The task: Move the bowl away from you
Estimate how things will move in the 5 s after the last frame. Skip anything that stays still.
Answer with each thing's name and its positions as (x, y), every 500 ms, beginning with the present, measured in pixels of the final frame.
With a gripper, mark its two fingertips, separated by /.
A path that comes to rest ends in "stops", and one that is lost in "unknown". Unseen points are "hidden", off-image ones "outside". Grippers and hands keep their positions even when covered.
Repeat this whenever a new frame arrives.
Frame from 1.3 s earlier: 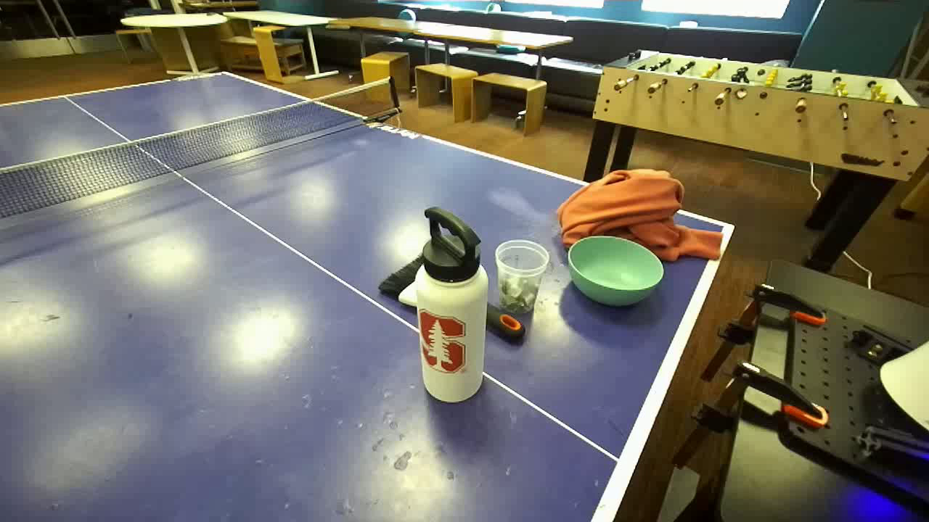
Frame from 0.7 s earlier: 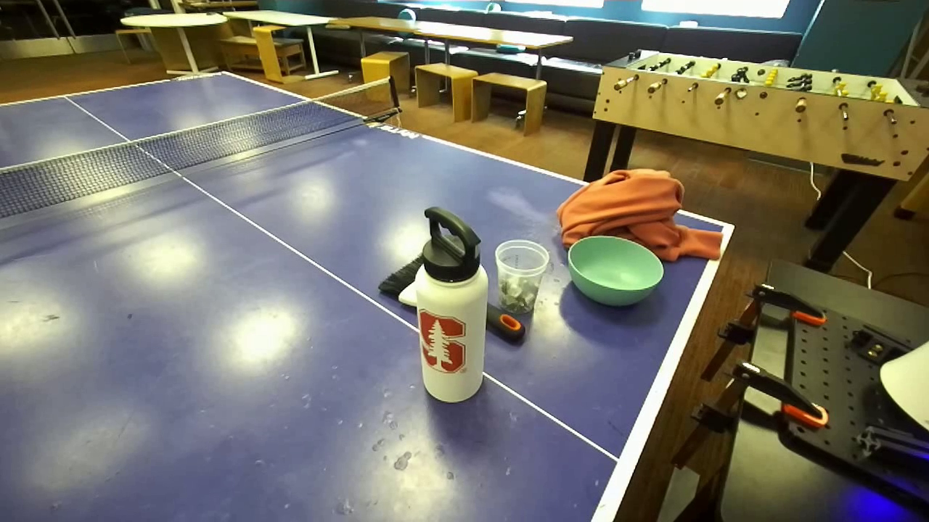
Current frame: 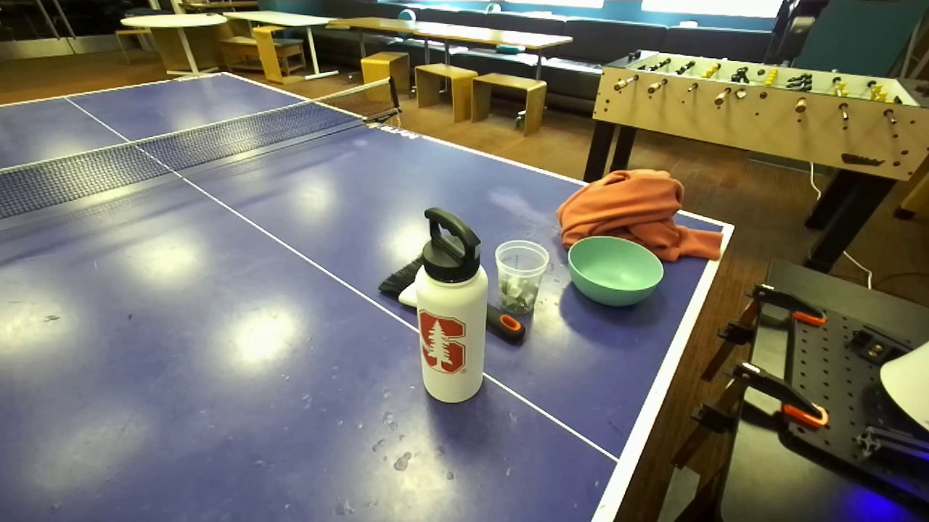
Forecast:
green bowl: (615, 271) (615, 271) (615, 271) (615, 271) (615, 271) (615, 271) (618, 277) (615, 273) (587, 218) (543, 168) (508, 173)
gripper: (768, 65)/(783, 59) (738, 158)/(743, 167) (736, 164)/(739, 173) (696, 195)/(677, 207) (693, 234)/(665, 244) (681, 268)/(653, 276) (661, 281)/(649, 284) (645, 273)/(644, 273) (622, 215)/(620, 215) (572, 156)/(571, 156) (536, 168)/(534, 169)

